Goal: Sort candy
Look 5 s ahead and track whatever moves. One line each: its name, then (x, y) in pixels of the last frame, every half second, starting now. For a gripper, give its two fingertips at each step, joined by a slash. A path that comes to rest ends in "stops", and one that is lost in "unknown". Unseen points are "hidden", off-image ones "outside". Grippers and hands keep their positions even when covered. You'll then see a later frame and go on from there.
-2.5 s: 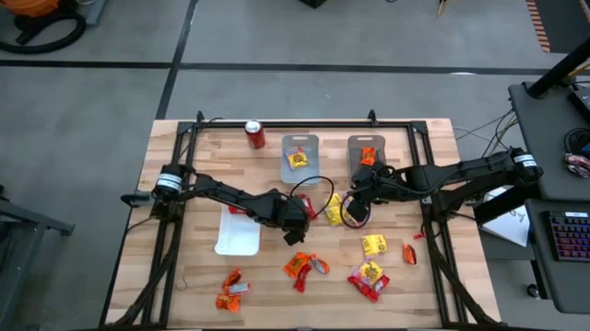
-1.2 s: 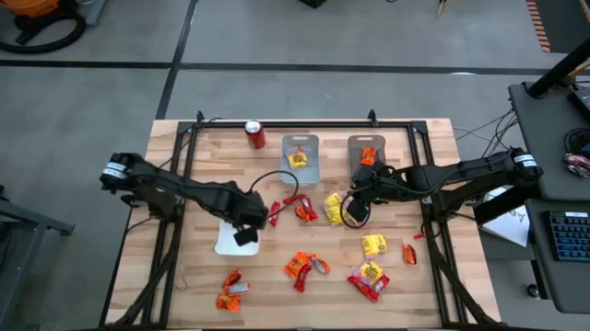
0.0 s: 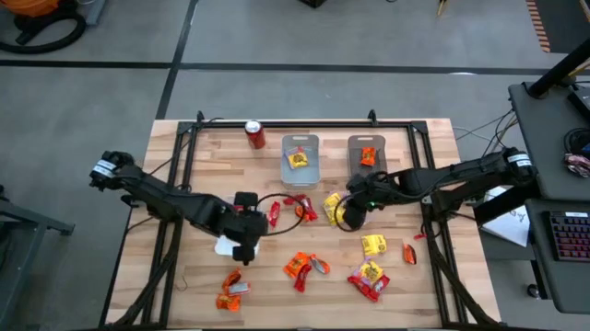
orange wrapped candy: (409, 254) (409, 254) (409, 254) (409, 254) (410, 255) (410, 257) (407, 260) hidden hidden hidden (367, 171)
robot's left gripper: (263, 225)/(262, 230) (267, 224)/(266, 229) (265, 199)/(266, 205) (266, 200)/(267, 206) (266, 200)/(266, 206) (265, 201)/(266, 206) (265, 201)/(266, 206) (266, 201)/(267, 206) (266, 200)/(267, 206) (266, 200)/(268, 206) (269, 204)/(271, 209)
robot's right gripper: (344, 209)/(346, 205) (373, 232)/(376, 229) (393, 250)/(401, 243) (404, 260)/(416, 253) (403, 263)/(414, 257) (407, 261)/(414, 257) (404, 263)/(405, 263) (369, 238)/(369, 237) (358, 178)/(358, 177) (371, 156)/(375, 154) (357, 164)/(365, 158)

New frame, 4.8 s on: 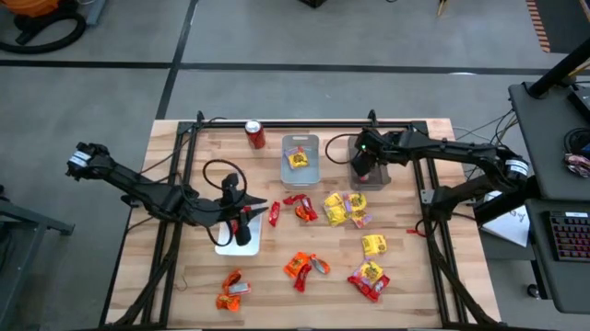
orange wrapped candy: (231, 279) (231, 279) (231, 279) hidden hidden hidden hidden (253, 266) (266, 232) (291, 207) (307, 207)
robot's left gripper: (268, 201)/(269, 207) (272, 207)/(273, 212) (264, 256)/(263, 261) (236, 280)/(236, 285) (223, 276)/(226, 287) (224, 274)/(227, 284) (227, 279)/(228, 282) (228, 280)/(228, 280) (267, 225)/(267, 226) (298, 208)/(298, 208) (309, 209)/(309, 209)
robot's right gripper: (365, 157)/(373, 152) (349, 180)/(356, 173) (345, 212)/(348, 202) (344, 217)/(347, 207) (342, 217)/(345, 207) (342, 217)/(345, 207) (341, 217)/(343, 207) (340, 218)/(342, 208) (316, 225)/(315, 213) (315, 220)/(315, 208) (314, 212)/(315, 199)

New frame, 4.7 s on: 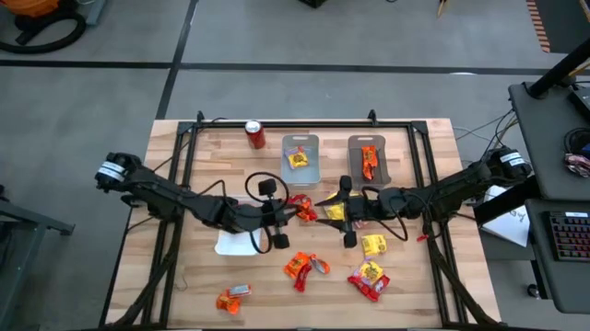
orange wrapped candy: (301, 205) (311, 208) (319, 199) (329, 178) hidden (358, 156) stops
robot's left gripper: (304, 207)/(304, 208) (312, 208)/(312, 208) (314, 206)/(315, 209) (297, 201)/(300, 209) (283, 192)/(286, 201) (285, 195)/(288, 204) (285, 198)/(287, 207) (284, 198)/(286, 207) (282, 198)/(284, 207) (277, 197)/(280, 206) (268, 195)/(271, 204)
robot's right gripper: (315, 218)/(315, 205) (314, 212)/(315, 199) (313, 207)/(313, 206) (324, 173)/(325, 173) (367, 152)/(369, 151) (366, 155)/(373, 151) (350, 187)/(355, 183) (333, 211)/(338, 204) (325, 216)/(332, 208) (325, 217)/(331, 209) (328, 216)/(328, 216)

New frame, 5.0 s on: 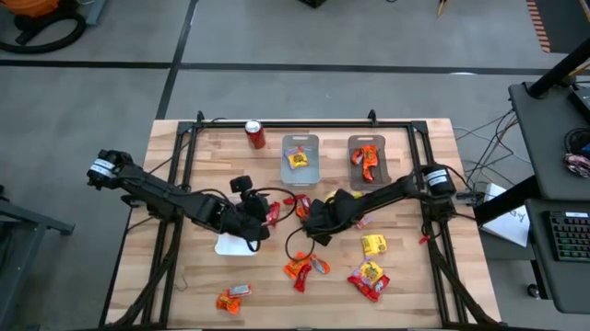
yellow candy packet: hidden (318, 228) (311, 236) (312, 249) (308, 247) (306, 243) (305, 233) (306, 220) (302, 209) (301, 177) (301, 163)
robot's left gripper: (269, 195)/(272, 203) (286, 228)/(286, 238) (295, 221)/(295, 231) (305, 239)/(303, 249) (302, 247)/(299, 256) (305, 243)/(303, 249) (304, 234)/(304, 235) (303, 222)/(303, 222) (300, 211)/(300, 214) (266, 177)/(269, 183) (255, 174)/(259, 180)
robot's right gripper: (328, 216)/(328, 216) (312, 230)/(312, 230) (312, 239)/(312, 239) (310, 244)/(310, 244) (310, 244)/(310, 244) (306, 240)/(306, 240) (309, 231)/(307, 223) (311, 222)/(312, 208) (307, 210)/(307, 209) (308, 157)/(308, 157) (305, 164)/(305, 164)

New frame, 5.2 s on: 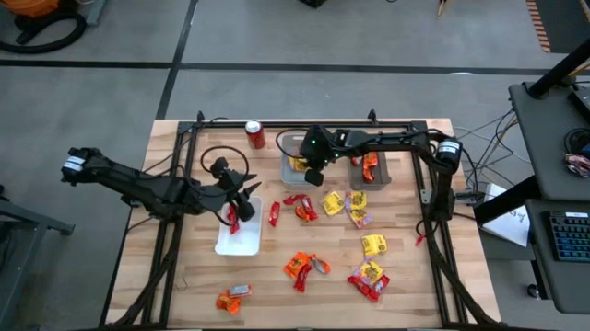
robot's left gripper: (257, 176)/(260, 182) (258, 177)/(262, 183) (263, 183)/(266, 189) (269, 187)/(272, 193) (272, 187)/(275, 194) (271, 198)/(273, 204) (271, 200)/(273, 207) (271, 200)/(273, 207) (272, 210)/(273, 217) stops
robot's right gripper: (305, 164)/(305, 164) (305, 158)/(307, 153) (328, 184)/(330, 179) (342, 237)/(342, 231) (328, 259)/(331, 249) (319, 266)/(323, 257) (318, 265)/(320, 261) (322, 264)/(323, 263) (351, 193)/(351, 192) (369, 149)/(370, 149) (363, 156)/(368, 153)

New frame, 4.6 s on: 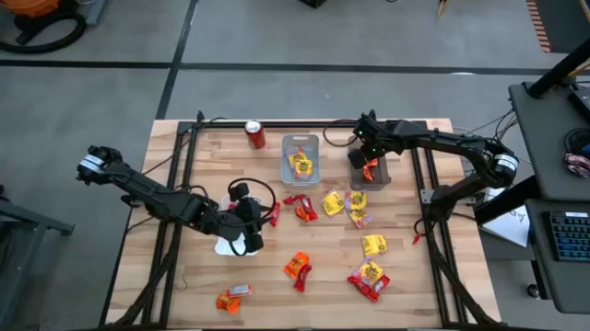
robot's left gripper: (272, 210)/(274, 216) (274, 215)/(275, 222) (261, 244)/(262, 251) (247, 299)/(247, 307) (237, 294)/(238, 301) (236, 287)/(237, 294) (239, 283)/(241, 296) (242, 282)/(243, 293) (241, 284)/(241, 285) (259, 270)/(259, 272) (291, 256)/(291, 258)
robot's right gripper: (366, 152)/(367, 151) (360, 155)/(365, 152) (343, 175)/(347, 169) (340, 204)/(343, 197) (341, 214)/(343, 207) (341, 219)/(344, 211) (342, 220)/(344, 213) (342, 221)/(344, 213) (342, 221)/(344, 213) (334, 227)/(335, 218) (323, 238)/(321, 228)

